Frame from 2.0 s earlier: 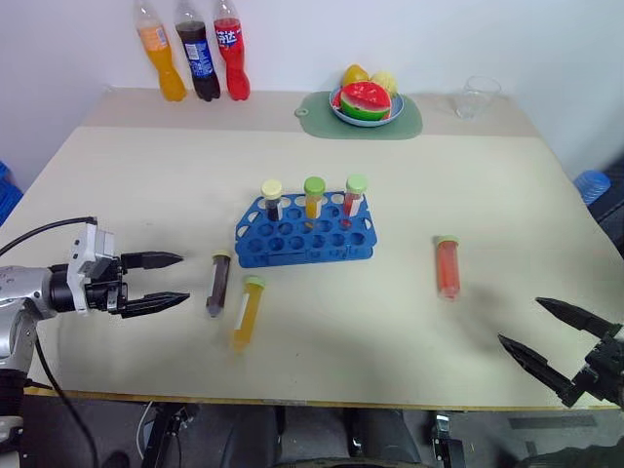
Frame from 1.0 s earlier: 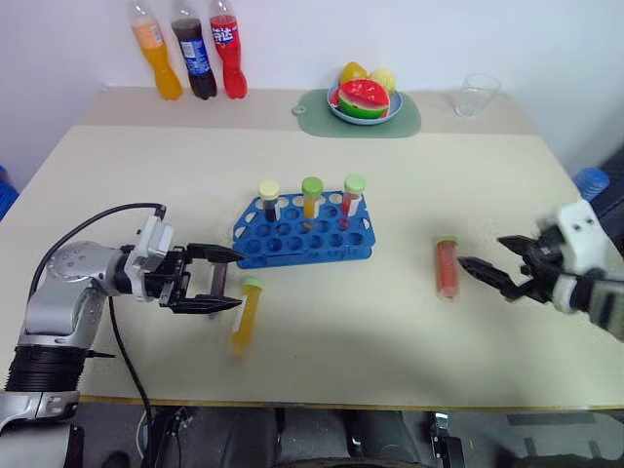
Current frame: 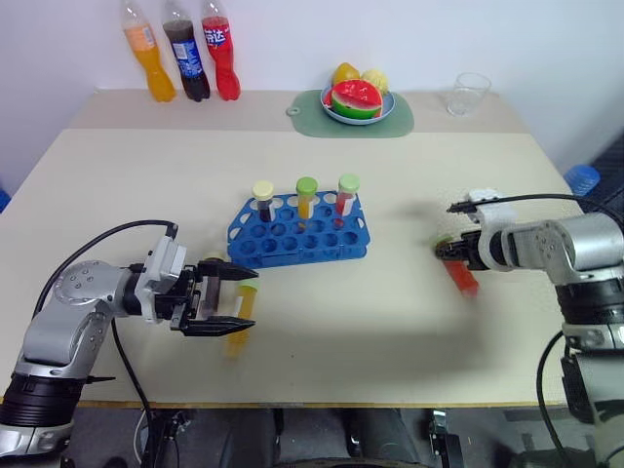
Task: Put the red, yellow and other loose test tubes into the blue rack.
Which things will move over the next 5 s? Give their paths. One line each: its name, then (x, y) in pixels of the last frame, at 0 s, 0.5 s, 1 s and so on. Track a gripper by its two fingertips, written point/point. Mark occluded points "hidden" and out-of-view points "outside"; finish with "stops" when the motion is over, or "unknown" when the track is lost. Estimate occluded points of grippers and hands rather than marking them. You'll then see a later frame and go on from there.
red test tube with green cap: (458, 267) (409, 217) (359, 209) (345, 211) (351, 214) (345, 215) (353, 227) (353, 227) (357, 228) stops
left gripper: (259, 274)/(256, 323) (264, 262)/(264, 307) (267, 251)/(273, 293) (257, 253)/(266, 294) (254, 253)/(264, 293) (256, 249)/(265, 291) (258, 251)/(268, 291) (262, 260)/(266, 275) (264, 263)/(266, 271) (253, 283)/(255, 292) (258, 290)/(262, 305)
right gripper: (438, 247)/(435, 254) (414, 190)/(389, 202) (366, 183)/(342, 194) (352, 187)/(328, 195) (360, 192)/(336, 199) (353, 193)/(331, 199) (357, 193)/(323, 221) (397, 227)/(367, 262) (408, 279)/(390, 327) (400, 291)/(390, 345) (396, 289)/(383, 342)

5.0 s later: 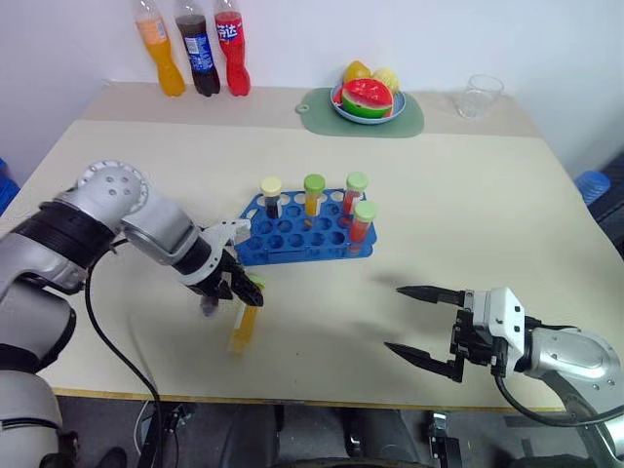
red test tube with green cap: (361, 228) (361, 228) (361, 228) (361, 228) (361, 228) (361, 228) (361, 228) (362, 230) (370, 238) stops
yellow test tube with pale green cap: (248, 314) (252, 311) (279, 291) (302, 221) (328, 222) (331, 226) (326, 227) (323, 230) (327, 245) stops
blue test tube rack: (307, 229) (307, 229) (307, 229) (307, 229) (307, 229) (307, 229) (307, 229) (308, 232) (310, 246) stops
labelled dark test tube with cream cap: (274, 202) (274, 202) (274, 202) (274, 202) (274, 202) (274, 202) (274, 202) (274, 206) (276, 221) stops
yellow test tube with bright green cap: (314, 200) (314, 200) (314, 200) (314, 200) (314, 200) (314, 200) (314, 200) (314, 203) (316, 214) stops
left gripper: (258, 290)/(262, 305) (268, 286)/(268, 296) (288, 265)/(294, 278) (305, 200)/(316, 217) (330, 205)/(341, 223) (332, 209)/(344, 227) (328, 211)/(338, 228) (321, 205)/(335, 226) (305, 186)/(323, 222) (244, 203)/(238, 215) (223, 245)/(224, 254)
right gripper: (396, 289)/(383, 342) (398, 290)/(384, 342) (395, 276)/(379, 326) (416, 265)/(393, 309) (437, 268)/(410, 310) (443, 270)/(413, 312) (441, 271)/(412, 312) (439, 270)/(409, 313) (423, 268)/(398, 314) (379, 268)/(366, 324) (374, 265)/(361, 318)

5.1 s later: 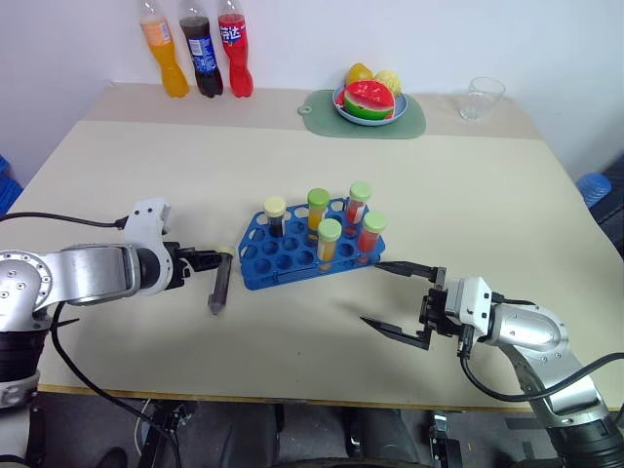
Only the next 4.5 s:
dark test tube with cream cap: (221, 280) (221, 280) (223, 267) (262, 237) (290, 227) (294, 234) (297, 241) (294, 250) (289, 260) (288, 262)
left gripper: (219, 254)/(221, 262) (232, 255)/(236, 265) (230, 242)/(239, 253) (266, 215)/(278, 231) (290, 208)/(303, 228) (294, 217)/(307, 235) (297, 225)/(310, 242) (299, 228)/(316, 254) (301, 229)/(322, 272) (240, 251)/(264, 292)
right gripper: (373, 264)/(360, 317) (374, 268)/(361, 321) (375, 266)/(362, 318) (391, 266)/(374, 316) (404, 267)/(384, 316) (407, 266)/(387, 315) (411, 265)/(389, 314) (413, 265)/(392, 314) (415, 266)/(394, 315) (428, 273)/(402, 317)

